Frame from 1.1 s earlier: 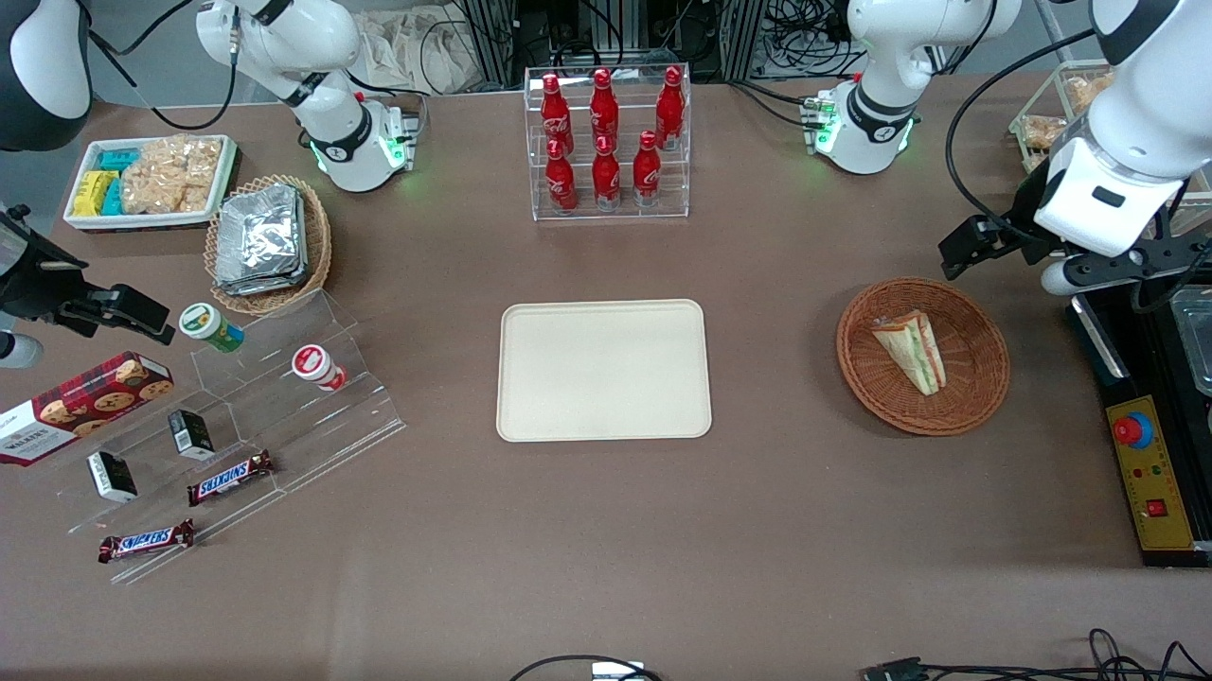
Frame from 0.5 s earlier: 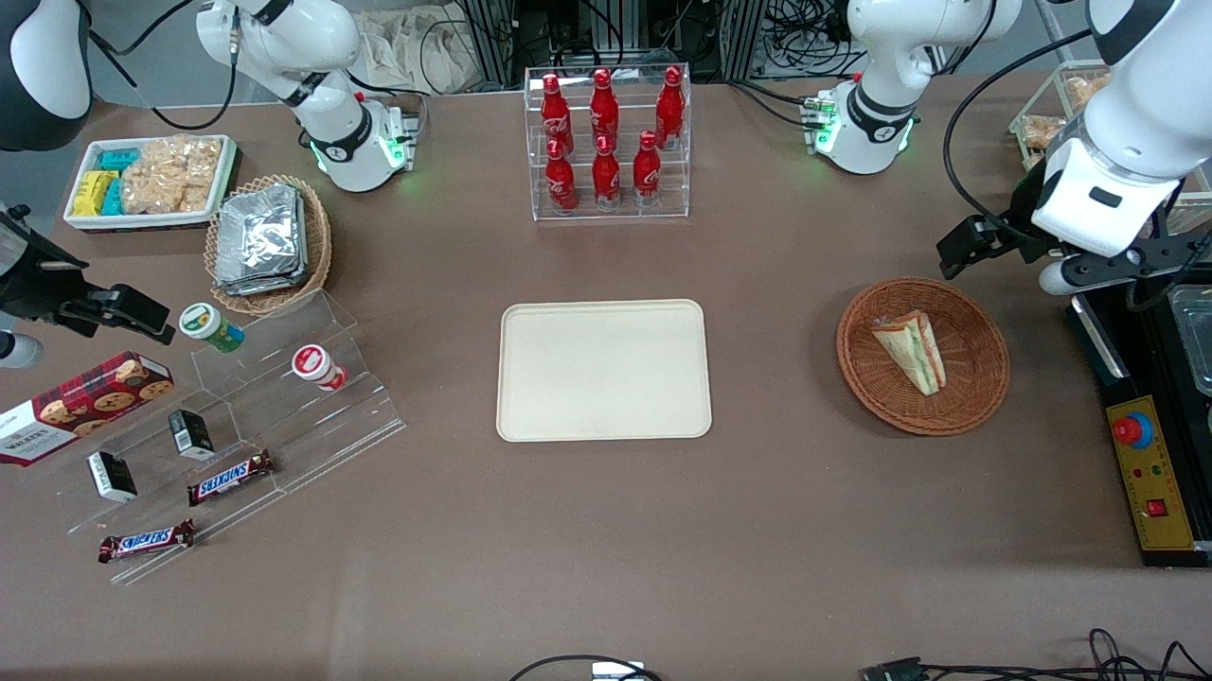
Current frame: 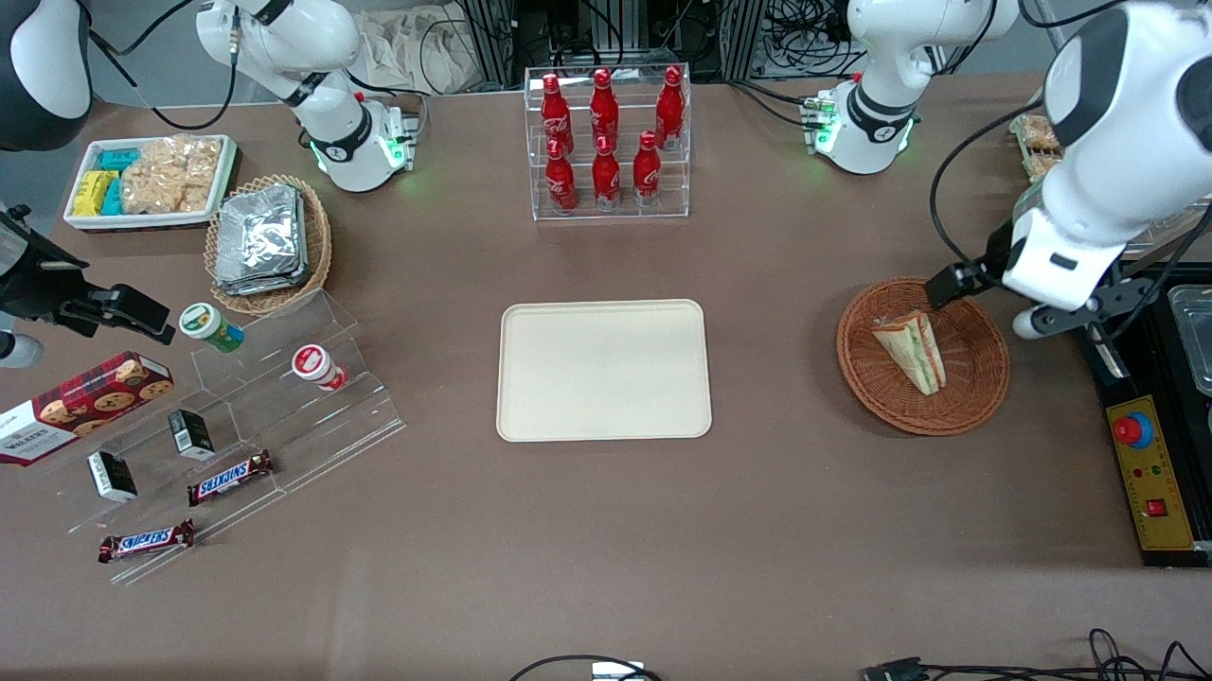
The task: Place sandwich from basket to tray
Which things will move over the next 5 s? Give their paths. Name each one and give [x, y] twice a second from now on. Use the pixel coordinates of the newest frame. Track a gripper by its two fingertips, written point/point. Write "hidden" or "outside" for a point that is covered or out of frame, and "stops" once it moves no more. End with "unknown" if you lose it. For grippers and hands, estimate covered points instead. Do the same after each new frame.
wrapped triangular sandwich: [913, 352] [913, 352] [914, 351] [935, 334] [956, 318] [962, 287] [856, 270] [716, 292] [694, 364] [682, 384] [678, 386]
gripper: [937, 305]/[1003, 284] [922, 347]/[972, 325] [891, 352]/[936, 333] [887, 348]/[922, 334] [909, 336]/[926, 329] [975, 257]/[988, 252] [835, 232]/[853, 230] [691, 252]/[707, 253] [676, 329]/[691, 331] [666, 350]/[679, 352] [658, 352]/[696, 355]

